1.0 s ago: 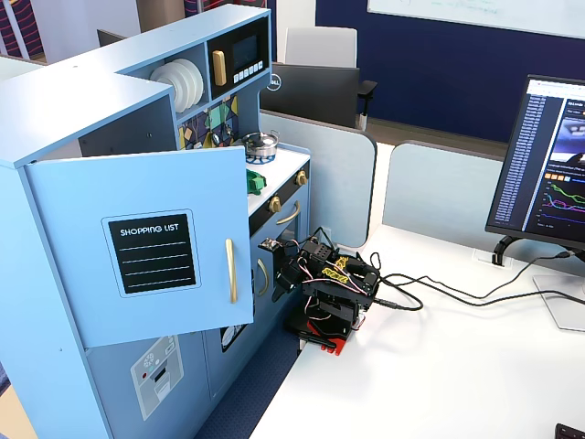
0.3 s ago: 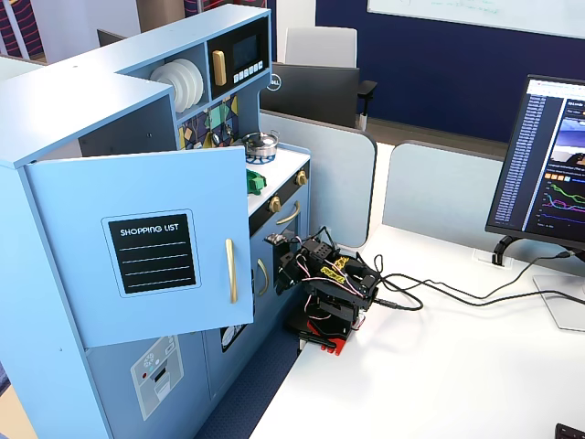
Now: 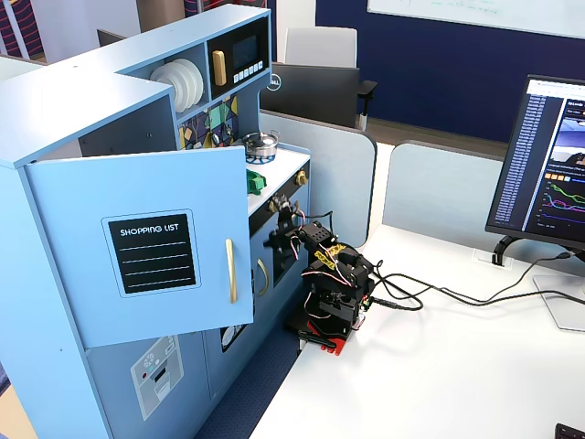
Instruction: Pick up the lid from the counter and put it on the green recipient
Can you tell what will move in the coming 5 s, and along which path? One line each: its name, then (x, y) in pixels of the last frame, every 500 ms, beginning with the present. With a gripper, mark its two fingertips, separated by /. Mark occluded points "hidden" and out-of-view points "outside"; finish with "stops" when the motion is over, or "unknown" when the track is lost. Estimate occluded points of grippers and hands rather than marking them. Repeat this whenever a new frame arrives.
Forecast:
green lid: (252, 182) (252, 182) (252, 182) (252, 182) (252, 182) (250, 177) (246, 160) hidden hidden hidden hidden
black robot gripper: (264, 245)/(266, 242) (255, 205)/(258, 204) (252, 191)/(264, 187) (250, 184)/(272, 176) (248, 184)/(265, 177) (250, 180)/(260, 174) (244, 165)/(253, 159) (235, 168)/(244, 161) (229, 172)/(238, 166) (225, 176)/(235, 170) (220, 179)/(234, 172)

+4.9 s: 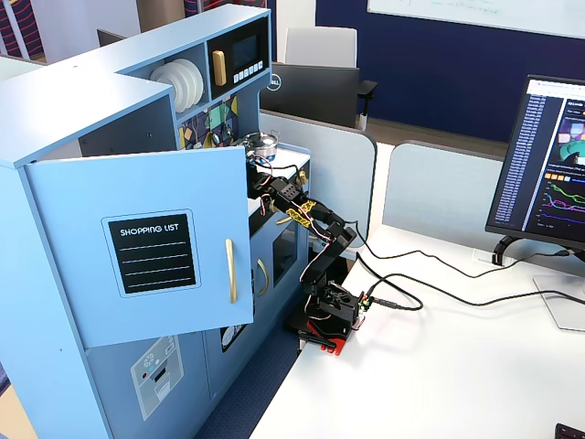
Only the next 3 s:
black robot gripper: (220, 179)/(233, 172) (220, 179)/(237, 170) (231, 167)/(247, 159) (249, 227)/(260, 222) (267, 286)/(273, 284) (276, 297)/(278, 295) (276, 297)/(279, 295)

